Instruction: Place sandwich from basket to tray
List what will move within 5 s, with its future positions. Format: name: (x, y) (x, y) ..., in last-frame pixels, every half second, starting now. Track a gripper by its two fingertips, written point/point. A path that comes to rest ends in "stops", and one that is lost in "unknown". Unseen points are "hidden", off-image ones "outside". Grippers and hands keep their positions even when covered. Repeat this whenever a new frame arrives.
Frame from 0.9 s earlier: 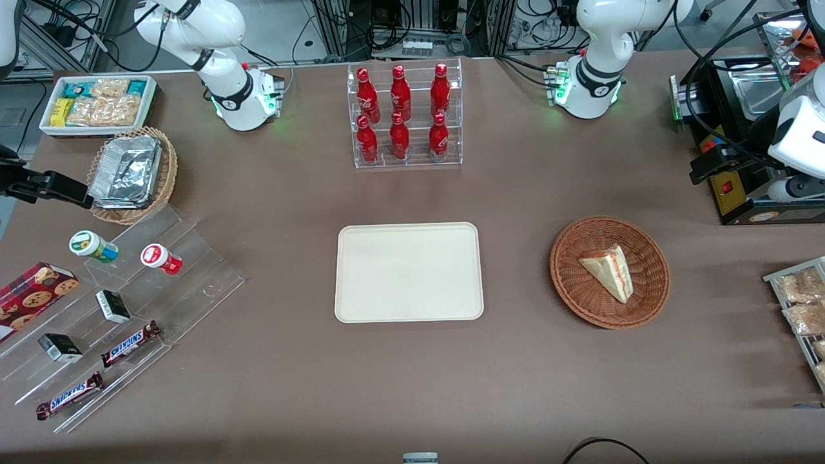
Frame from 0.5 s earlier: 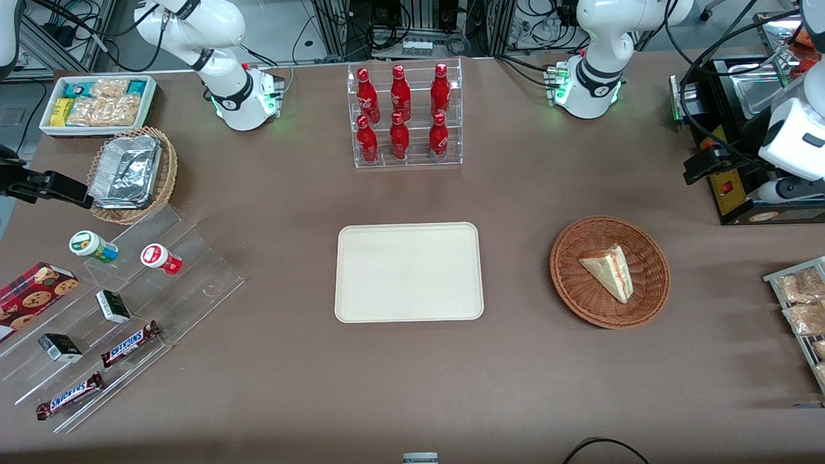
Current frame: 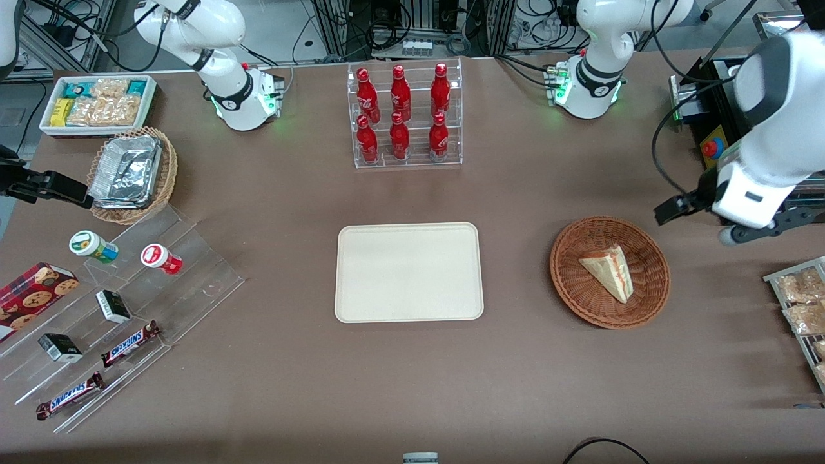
triangular sandwich: (610, 272) (610, 272) (610, 272) (610, 272) (610, 272) (617, 268) (577, 262) (525, 257) (475, 252) (445, 259) (428, 267)
gripper: (660, 221)/(702, 208) (638, 251)/(669, 229) (612, 266)/(640, 244) (603, 268)/(630, 247) (600, 269)/(620, 253) (609, 260)/(617, 254) (624, 245)/(630, 242) (547, 231)/(554, 230) (469, 230)/(475, 229) (431, 243)/(437, 243) (426, 249)/(432, 249)

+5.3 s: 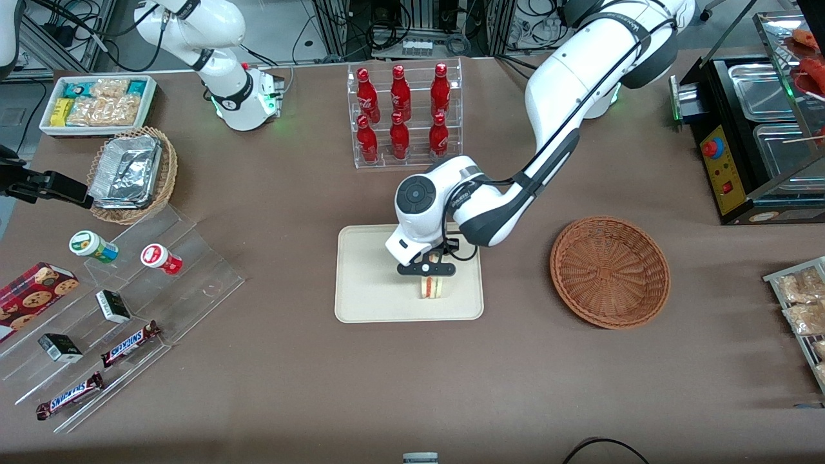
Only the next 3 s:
gripper: (431, 256)/(437, 256) (428, 259)/(440, 259) (414, 262)/(449, 262) (460, 284)/(498, 279) (531, 284)/(572, 281) (598, 248)/(643, 248) (651, 190)/(703, 188)

